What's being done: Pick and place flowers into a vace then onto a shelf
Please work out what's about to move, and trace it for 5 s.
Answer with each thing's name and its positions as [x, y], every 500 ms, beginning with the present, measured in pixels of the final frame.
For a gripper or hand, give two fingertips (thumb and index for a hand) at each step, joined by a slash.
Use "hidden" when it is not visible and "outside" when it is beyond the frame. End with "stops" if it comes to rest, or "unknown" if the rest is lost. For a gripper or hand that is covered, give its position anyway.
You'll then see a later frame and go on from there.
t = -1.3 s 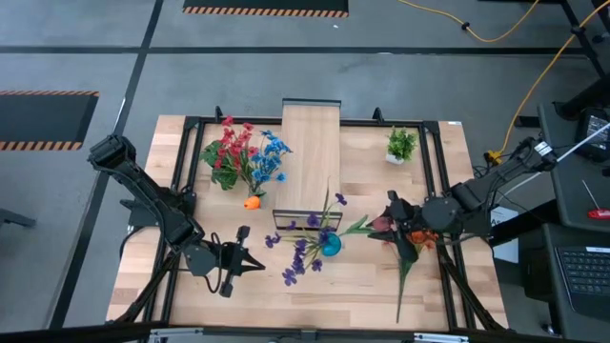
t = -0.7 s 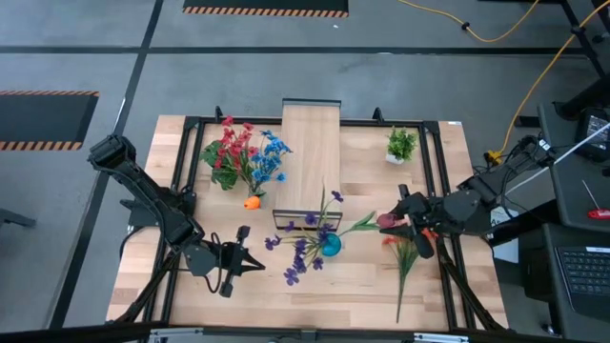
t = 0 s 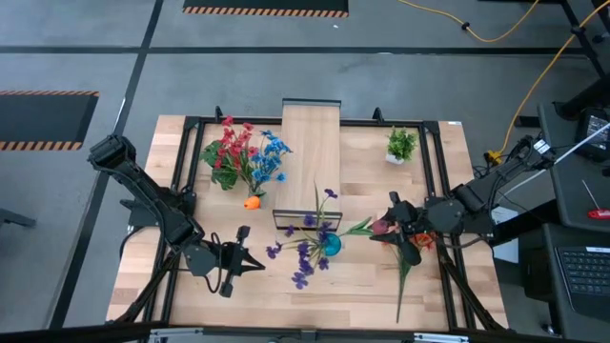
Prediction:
robot's right gripper: [369, 239]/[368, 229] [379, 241]/[376, 232] [382, 237]/[382, 230] [388, 237]/[388, 237] [397, 262]/[397, 262] [405, 274]/[406, 274] [402, 275]/[404, 274] [397, 281]/[409, 272] [396, 277]/[410, 271] stops

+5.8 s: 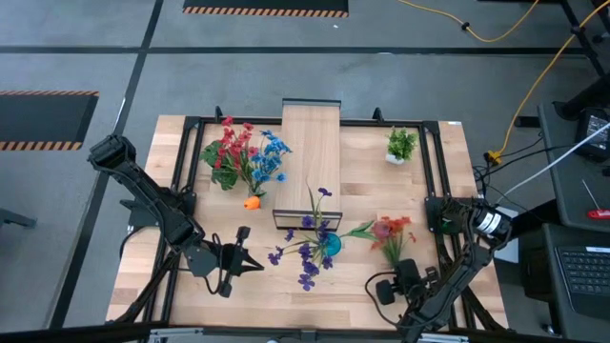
orange flower bunch: [394, 249] [396, 254] [382, 275] [375, 285] [376, 284] [361, 266] [355, 260] [367, 280] [362, 322] [364, 276] [344, 271]
robot's right gripper: [398, 273]/[399, 273] [402, 279]/[403, 279] [399, 302]/[399, 302] [387, 313]/[387, 312] [374, 296]/[375, 295] [362, 277]/[362, 276] [370, 278]/[370, 278] [395, 292]/[395, 291] [390, 335]/[389, 334] [372, 278]/[372, 278] [349, 281]/[349, 281]

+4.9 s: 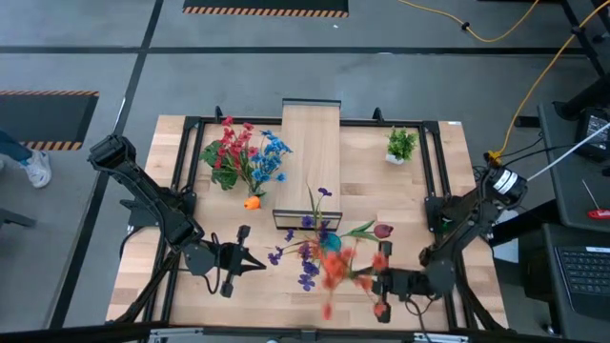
orange flower bunch: [345, 272] [339, 265] [332, 258] [326, 251] [320, 252] [317, 254] [320, 250] [322, 246] [324, 242] stops
purple flower bunch: [307, 243] [307, 242] [306, 242] [306, 241] [306, 240] [306, 236] [307, 233] [308, 230] [309, 227] stops
dark pink tulip: [366, 232] [363, 226] [360, 220] [357, 213] [356, 212] [357, 213] stops
human hand: outside outside outside [315, 8]/[317, 15] [207, 64]/[213, 70] [93, 166]/[95, 176] outside outside outside outside outside
robot's left gripper: [266, 267]/[266, 267] [266, 267]/[266, 267] [266, 268]/[266, 268] [266, 269]/[265, 270] [265, 270]/[265, 270] [265, 270]/[265, 270] [265, 270]/[265, 271] [264, 273]/[264, 273] [263, 275]/[263, 275] stops
robot's right gripper: [350, 274]/[350, 274] [347, 269]/[347, 268] [333, 252]/[333, 251] [325, 251]/[325, 250] [323, 250]/[323, 250] [322, 252]/[322, 251] [322, 244]/[322, 242] [324, 246]/[324, 243] [327, 247]/[329, 238] [332, 247]/[336, 236] [342, 256]/[347, 245]

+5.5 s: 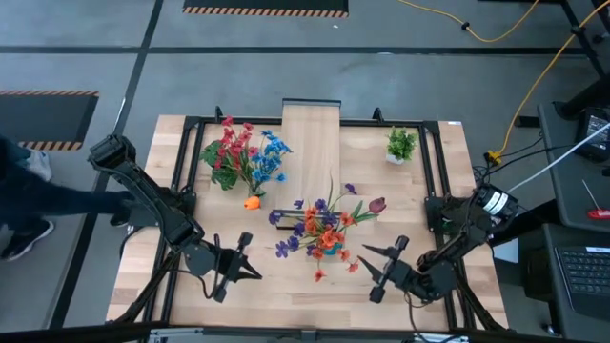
robot's left gripper: [262, 278]/[262, 278] [255, 255]/[255, 255] [238, 237]/[238, 237] [234, 230]/[234, 230] [235, 227]/[235, 227] [235, 214]/[235, 214] [238, 206]/[238, 206] [240, 200]/[240, 200] stops
robot's right gripper: [358, 257]/[363, 246] [377, 254]/[377, 254] [381, 247]/[381, 247] [348, 269]/[348, 269] [366, 252]/[366, 252] [369, 247]/[369, 247] [382, 232]/[382, 232] [395, 228]/[395, 228] [393, 229]/[393, 229] stops

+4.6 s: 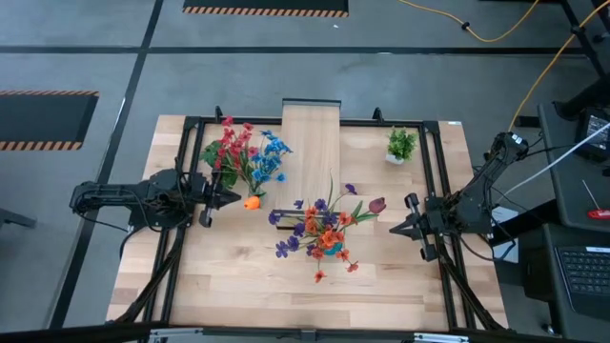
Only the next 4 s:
robot's right gripper: [391, 232]/[390, 232] [391, 232]/[390, 231] [391, 232]/[391, 231] [387, 229]/[386, 228] [386, 216]/[386, 215] stops

